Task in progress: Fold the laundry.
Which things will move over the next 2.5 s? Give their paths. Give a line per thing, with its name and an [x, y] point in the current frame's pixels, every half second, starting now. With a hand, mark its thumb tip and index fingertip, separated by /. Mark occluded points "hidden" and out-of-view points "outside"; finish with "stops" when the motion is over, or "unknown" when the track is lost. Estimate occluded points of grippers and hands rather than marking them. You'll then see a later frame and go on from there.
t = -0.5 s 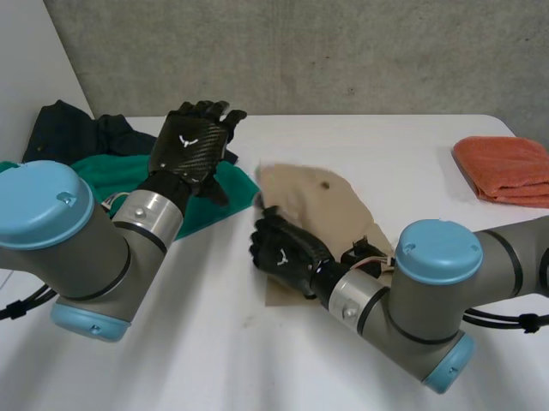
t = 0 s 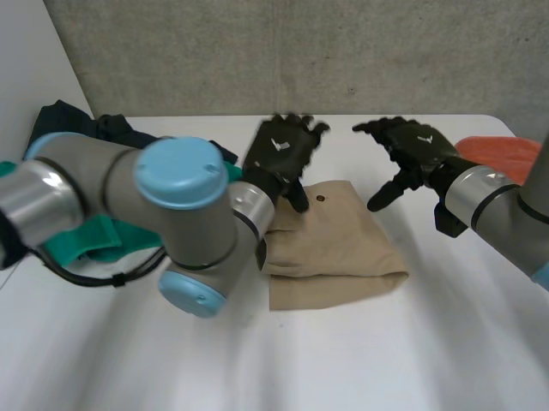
tan shorts: [326, 249] [321, 250] [319, 250] [305, 245] [345, 162] [498, 86]
left robot hand: [303, 209]/[328, 128] [284, 289]/[286, 220] [290, 190]/[329, 106] [313, 210]/[367, 126] [309, 184]/[364, 96] [311, 172]/[367, 76]
right robot hand: [371, 208]/[354, 129] [372, 265]/[342, 206] [373, 278]/[332, 203] [337, 267]/[311, 214] [382, 157]/[370, 117] [544, 86]/[541, 53]

